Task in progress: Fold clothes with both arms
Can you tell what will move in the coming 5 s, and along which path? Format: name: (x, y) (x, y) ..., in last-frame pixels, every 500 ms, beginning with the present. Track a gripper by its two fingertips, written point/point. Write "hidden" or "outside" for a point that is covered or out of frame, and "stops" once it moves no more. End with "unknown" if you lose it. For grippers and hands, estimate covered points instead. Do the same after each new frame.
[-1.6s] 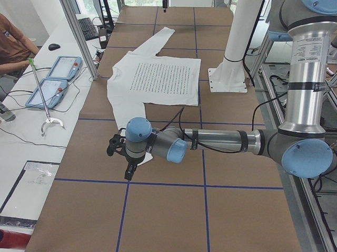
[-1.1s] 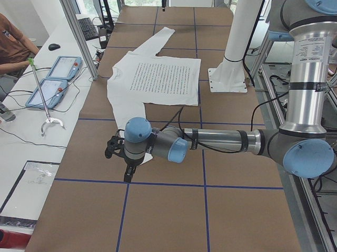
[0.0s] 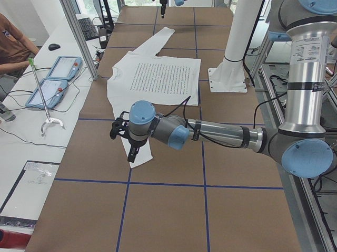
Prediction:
robot's right gripper: (163, 19)/(165, 14) (163, 25)/(165, 21) (164, 28)/(166, 24) (164, 29)/(166, 26) (165, 29)/(165, 28) (164, 28)/(164, 28) (154, 32)/(154, 32) (141, 46)/(141, 46) (141, 67)/(142, 67) (146, 77)/(146, 77) (147, 80)/(147, 80)

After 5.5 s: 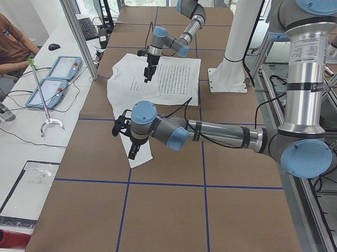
white long-sleeved printed shirt: (147, 91) (147, 91) (147, 91) (147, 91) (147, 91) (147, 91) (147, 91) (147, 90) (148, 88) (149, 86) (152, 83)
robot's left gripper: (133, 158)/(140, 142) (127, 165)/(132, 150) (127, 166)/(132, 153) (130, 167)/(133, 156) (131, 170)/(133, 161) (133, 169)/(135, 161) (134, 167)/(135, 165) (132, 160)/(132, 160) (131, 133)/(131, 133) (139, 88)/(139, 88) (149, 58)/(149, 58)
robot's right gripper: (145, 82)/(149, 80) (141, 63)/(147, 62) (141, 46)/(148, 46) (143, 45)/(149, 44) (143, 45)/(150, 45) (144, 46)/(150, 45) (144, 46)/(150, 45) (144, 46)/(150, 45) (144, 42)/(151, 42) (147, 38)/(153, 37) (150, 34)/(154, 33)

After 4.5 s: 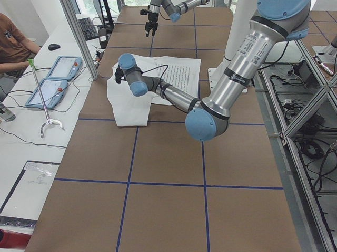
white long-sleeved printed shirt: (150, 86) (152, 83) (154, 80) stops
robot's left gripper: (140, 87)/(140, 87) (149, 57)/(149, 57) (156, 50)/(156, 50) (162, 50)/(162, 50) (160, 49)/(160, 49) (158, 50)/(159, 46) (160, 58)/(160, 50) (159, 66)/(161, 58) stops
robot's right gripper: (148, 37)/(153, 37) (150, 34)/(154, 32) (151, 31)/(155, 29) (151, 31)/(155, 29) (151, 31)/(155, 29) (151, 31)/(155, 29) (161, 41)/(166, 40) (182, 53)/(188, 51) (192, 57)/(199, 55) (194, 60)/(201, 58) (197, 61)/(203, 59)

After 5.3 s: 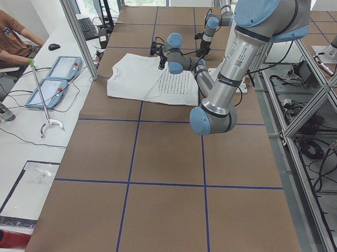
white long-sleeved printed shirt: (155, 79) (155, 79) (156, 78) (156, 78) (156, 78) (156, 78) (156, 78) (156, 77) (159, 77) (162, 77) (156, 78)
robot's left gripper: (159, 68)/(161, 59) (160, 68)/(161, 59) (172, 83)/(172, 74) (191, 99)/(188, 91) (199, 103)/(196, 96) (203, 103)/(200, 98) (201, 102)/(201, 100) (200, 98)/(200, 98) (212, 88)/(212, 88) (214, 82)/(214, 82) (190, 79)/(190, 79)
robot's right gripper: (198, 61)/(202, 60) (200, 60)/(200, 60) (201, 55)/(201, 55) (200, 53)/(200, 53) (200, 53)/(200, 53) (200, 53)/(200, 53) (199, 53)/(199, 53) (199, 53)/(199, 53) (200, 53)/(200, 52) (198, 47)/(199, 47) (181, 45)/(181, 45)

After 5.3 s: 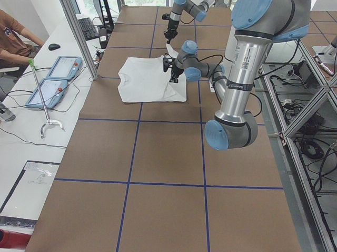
white long-sleeved printed shirt: (153, 79) (149, 78) (146, 78) (143, 79) (141, 79) (141, 80) (141, 80) (141, 80) (141, 80) (145, 78) (155, 74)
robot's left gripper: (164, 83)/(164, 83) (139, 87)/(139, 87) (127, 92)/(127, 92) (121, 94)/(121, 93) (121, 95)/(121, 95) (120, 97)/(120, 96) (120, 98)/(120, 94) stops
robot's right gripper: (164, 44)/(164, 44) (142, 47)/(143, 47) (135, 51)/(135, 51) (132, 50)/(132, 50) (131, 51)/(131, 51) (128, 51)/(131, 50) (138, 49)/(146, 48) (151, 53)/(159, 52) (155, 56)/(163, 55) (159, 58)/(162, 57) (165, 53)/(165, 53)

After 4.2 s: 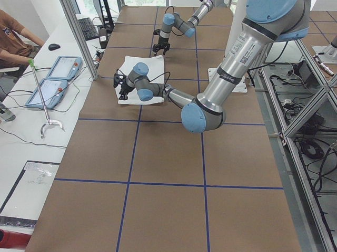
white long-sleeved printed shirt: (141, 80) (150, 76) (160, 72) (169, 69) (174, 68) (174, 68) (171, 69) (169, 71) (165, 73) (155, 77) (153, 77)
robot's left gripper: (120, 99)/(120, 94) (120, 99)/(120, 94) (125, 92)/(125, 87) (141, 85)/(141, 78) (162, 86)/(159, 76) (176, 90)/(173, 80) (176, 93)/(173, 84) (169, 91)/(168, 91) (146, 92)/(146, 92) (124, 86)/(124, 86) (119, 85)/(119, 84)
robot's right gripper: (157, 57)/(164, 56) (161, 56)/(161, 56) (176, 51)/(177, 51) (204, 51)/(204, 51) (201, 50)/(205, 47) (170, 44)/(179, 42) (163, 44)/(171, 42) (163, 44)/(171, 42) (163, 44)/(171, 42) (165, 46)/(173, 44) (169, 52)/(176, 49)

